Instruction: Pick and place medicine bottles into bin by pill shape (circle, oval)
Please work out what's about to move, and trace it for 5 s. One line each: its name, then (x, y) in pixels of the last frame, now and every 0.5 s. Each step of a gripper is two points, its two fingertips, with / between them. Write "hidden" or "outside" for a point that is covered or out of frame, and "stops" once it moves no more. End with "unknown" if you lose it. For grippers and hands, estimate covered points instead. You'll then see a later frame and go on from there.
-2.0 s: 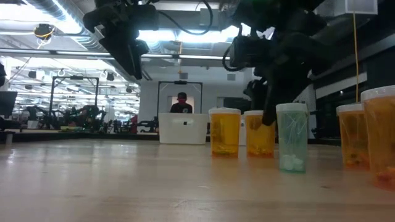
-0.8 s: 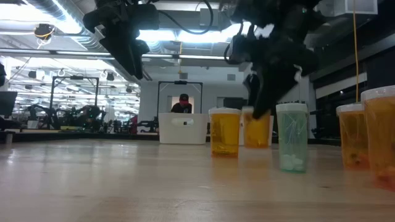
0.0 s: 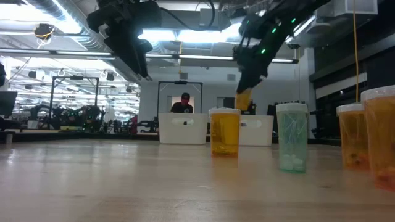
orange pill bottle: (225, 133) (225, 133) (225, 133) (225, 133) (225, 133) (225, 133) (225, 133) (224, 133) (222, 131) (220, 120) (231, 88)
robot's right gripper: (240, 94)/(244, 94) (229, 120)/(235, 121) (230, 124)/(238, 125) (230, 104)/(238, 107) (250, 77)/(251, 86) (274, 112)/(263, 118) (266, 128)/(249, 132) (238, 129)/(223, 133) (227, 121)/(214, 126) (217, 118)/(212, 121) (230, 77)/(233, 78)

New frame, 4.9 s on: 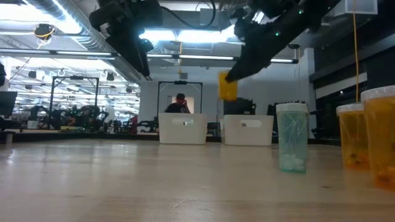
orange pill bottle: (228, 85) (245, 99) (243, 122) (243, 127) (242, 130) stops
robot's right gripper: (226, 82)/(227, 84) (243, 96)/(249, 97) (234, 123)/(239, 123) (231, 125)/(239, 126) (233, 114)/(241, 116) (241, 81)/(249, 86) (263, 41)/(265, 57) (336, 32)/(331, 58) outside/(388, 92) outside/(387, 131) outside/(354, 122)

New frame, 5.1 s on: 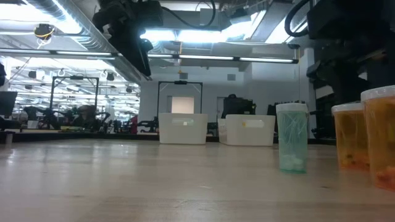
orange pill bottle: (356, 136) (352, 136) (347, 136) (330, 132) (294, 120) (257, 108) (248, 125) (249, 130) stops
robot's right gripper: outside/(351, 123) (386, 123)/(335, 128) (371, 118)/(323, 123) (337, 108)/(311, 112) (259, 51)/(259, 50) (246, 95)/(250, 95) (242, 122)/(248, 122) (242, 123)/(249, 123) (244, 104)/(252, 106) (287, 66)/(286, 77) outside/(377, 112)

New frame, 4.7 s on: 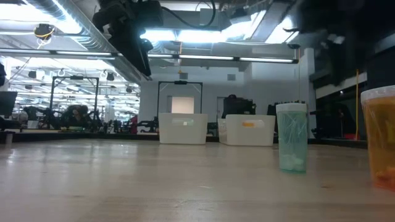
orange pill bottle: (389, 138) (387, 138) (386, 138) (385, 138) (388, 109) (306, 60) (272, 78) (259, 108) (258, 120) (258, 131) (258, 131)
robot's right gripper: (351, 70)/(336, 85) outside/(381, 120) outside/(358, 136) outside/(350, 135) outside/(372, 135) (306, 50)/(293, 55) (266, 74)/(271, 74) (253, 108)/(258, 108) (248, 128)/(253, 127) (247, 121)/(253, 121) (243, 81)/(249, 86)

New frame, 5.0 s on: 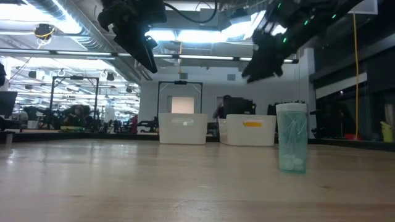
robot's left gripper: (155, 73)/(150, 70) (155, 73)/(150, 69) (158, 71)/(154, 68) (157, 69)/(152, 65) (156, 68)/(151, 63) (159, 65)/(155, 60) (191, 70)/(186, 62) (218, 90)/(213, 84) (255, 73)/(257, 68) (253, 73)/(260, 64) (242, 94)/(246, 88)
robot's right gripper: (243, 81)/(249, 86) (262, 29)/(262, 40) (272, 23)/(270, 35) (291, 25)/(287, 37) (311, 38)/(302, 52) (314, 53)/(306, 64) stops

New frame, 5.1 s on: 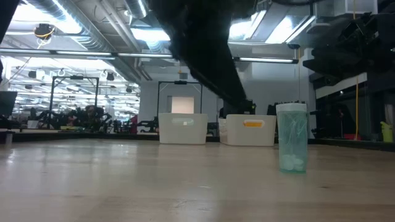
green pill bottle: (293, 138) (293, 138) (293, 138) (287, 94) (224, 72) (198, 88) (185, 111) (178, 122) (178, 120) (180, 124) (181, 131)
robot's left gripper: (239, 103)/(242, 98) (279, 138)/(292, 136) (293, 127)/(310, 122) (296, 113)/(306, 109) (221, 58)/(223, 57) (189, 89)/(191, 89) (179, 107)/(182, 108) (176, 114)/(179, 115) (177, 114)/(180, 114) (178, 107)/(182, 107) (181, 121)/(185, 122)

